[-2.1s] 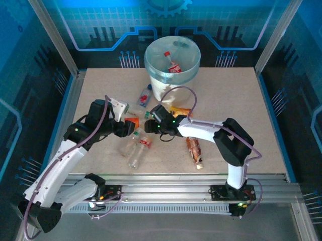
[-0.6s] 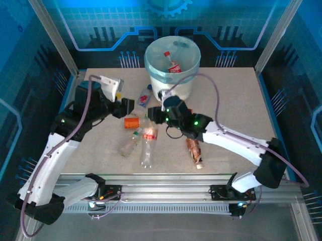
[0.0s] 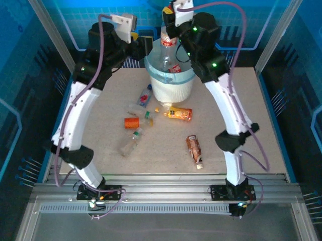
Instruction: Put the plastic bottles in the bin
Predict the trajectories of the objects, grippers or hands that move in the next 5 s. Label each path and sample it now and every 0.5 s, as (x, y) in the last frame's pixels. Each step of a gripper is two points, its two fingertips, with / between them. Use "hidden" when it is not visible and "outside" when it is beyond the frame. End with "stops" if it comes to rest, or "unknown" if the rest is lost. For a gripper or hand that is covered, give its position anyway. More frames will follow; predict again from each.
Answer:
clear bottle with pale red label: (168, 46) (166, 53) (165, 57) stops
brown coffee bottle: (195, 151) (195, 151) (195, 151) (195, 151) (195, 151) (195, 151) (195, 151) (195, 151) (195, 151) (192, 141) (184, 115)
left gripper: (151, 44)/(137, 35) (156, 46)/(145, 38) (159, 47)/(151, 41) (161, 48)/(151, 42) (161, 50)/(151, 44) (156, 59)/(146, 51) (156, 79)/(146, 69) (158, 102)/(151, 93) (161, 119)/(155, 110) (163, 112)/(155, 104) (163, 98)/(152, 89)
right gripper: (165, 24)/(172, 21) (163, 37)/(169, 32) (162, 48)/(167, 40) (164, 51)/(170, 42) (163, 58)/(169, 49) (159, 53)/(169, 41) (166, 75)/(177, 64) (178, 113)/(189, 107) (187, 143)/(198, 140) (184, 136)/(196, 133) (177, 110)/(189, 107)

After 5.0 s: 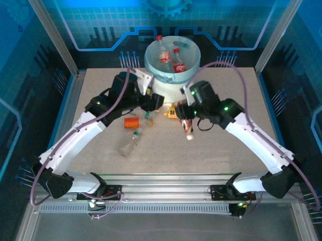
brown coffee bottle: (185, 119) (174, 60) (173, 54) (178, 65) (178, 65) hidden hidden hidden (180, 66) stops
left gripper: (163, 100)/(152, 92) (163, 62)/(149, 53) (166, 51)/(155, 44) (170, 53)/(162, 47) (170, 53)/(162, 47) (163, 64)/(149, 57) (154, 85)/(143, 76) (146, 105)/(137, 96) (142, 117)/(133, 108) (142, 117)/(133, 108) (142, 115)/(132, 105)
right gripper: (178, 114)/(190, 111) (167, 55)/(178, 51) (166, 50)/(175, 46) (167, 54)/(177, 46) (168, 54)/(178, 46) (156, 63)/(165, 52) (161, 85)/(168, 74) (165, 108)/(170, 96) (168, 121)/(172, 109) (169, 123)/(172, 111) (169, 123)/(172, 112)

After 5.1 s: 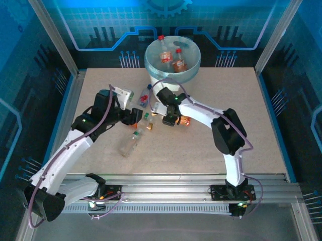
yellow-labelled bottle: (173, 117) (174, 82) (174, 46) (173, 53) (172, 70) (172, 70) hidden (172, 70) stops
left gripper: (141, 114)/(132, 104) (147, 90)/(136, 80) (153, 65)/(140, 57) (155, 60)/(141, 52) (157, 61)/(143, 53) (157, 62)/(143, 54) (139, 90)/(124, 83) (124, 125)/(111, 118) (124, 126)/(110, 120) stops
right gripper: (169, 123)/(172, 112) (169, 86)/(175, 78) (168, 50)/(177, 43) (168, 47)/(178, 40) (167, 53)/(178, 44) (164, 52)/(175, 43) (139, 77)/(147, 65) (141, 130)/(145, 120) (138, 131)/(145, 130) (134, 131)/(145, 139) (136, 133)/(143, 140)

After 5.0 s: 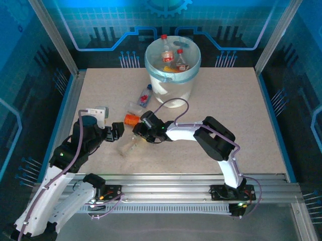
slim clear bottle with green neck: (131, 144) (138, 146) (151, 115) (165, 83) (176, 59) (177, 60) hidden hidden (180, 63) stops
left gripper: (123, 128)/(110, 122) (123, 127)/(110, 121) (139, 102)/(127, 96) (155, 77)/(143, 72) (168, 57)/(157, 52) (169, 58)/(158, 52) (169, 58)/(158, 52) (166, 61)/(155, 55) (129, 81)/(115, 74) (115, 114)/(101, 110) (115, 119)/(102, 114)
right gripper: (136, 133)/(143, 140) (139, 134)/(146, 138) (151, 103)/(158, 105) (162, 73)/(169, 73) (171, 49)/(179, 48) (169, 51)/(180, 48) (160, 55)/(170, 47) (159, 53)/(169, 45) (132, 73)/(140, 60) (127, 110)/(132, 98) (132, 124)/(138, 112)

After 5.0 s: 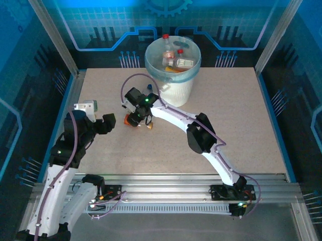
orange-labelled bottle: (137, 122) (137, 122) (137, 124) (133, 105) (141, 91) (153, 78) (164, 66) (167, 64) (166, 66) stops
left gripper: (115, 119)/(102, 114) (116, 118)/(103, 113) (117, 118)/(104, 113) (118, 101)/(103, 97) (128, 87)/(113, 83) (139, 76)/(125, 71) (150, 64)/(137, 59) (152, 61)/(139, 57) (152, 61)/(139, 57) (143, 75)/(130, 71) (132, 92)/(119, 88)
right gripper: (132, 124)/(138, 112) (133, 126)/(139, 115) (133, 128)/(139, 118) (130, 111)/(136, 100) (137, 95)/(144, 85) (146, 80)/(154, 70) (156, 64)/(164, 56) (157, 61)/(166, 52) (155, 62)/(163, 52) (147, 74)/(154, 64) (138, 90)/(144, 78)

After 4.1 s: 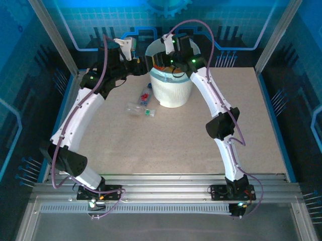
wide clear bottle with green neck: (139, 110) (139, 110) (139, 110) (139, 110) (139, 110) (138, 110) (135, 90) (139, 66) (176, 38) (175, 53) (174, 61)
left gripper: (152, 61)/(139, 57) (141, 78)/(128, 74) (129, 95)/(117, 92) (118, 112)/(105, 109) (117, 112)/(104, 109) (118, 112)/(105, 109) (117, 99)/(102, 97) (122, 83)/(106, 80) (154, 63)/(140, 58) (156, 65)/(142, 60) (156, 66)/(142, 61)
right gripper: (154, 62)/(163, 52) (146, 77)/(152, 67) (137, 93)/(142, 81) (128, 108)/(132, 96) (129, 113)/(135, 101) (132, 115)/(137, 104) (129, 97)/(135, 85) (133, 73)/(140, 61) (170, 43)/(179, 35) (167, 53)/(179, 45) (166, 51)/(179, 41)

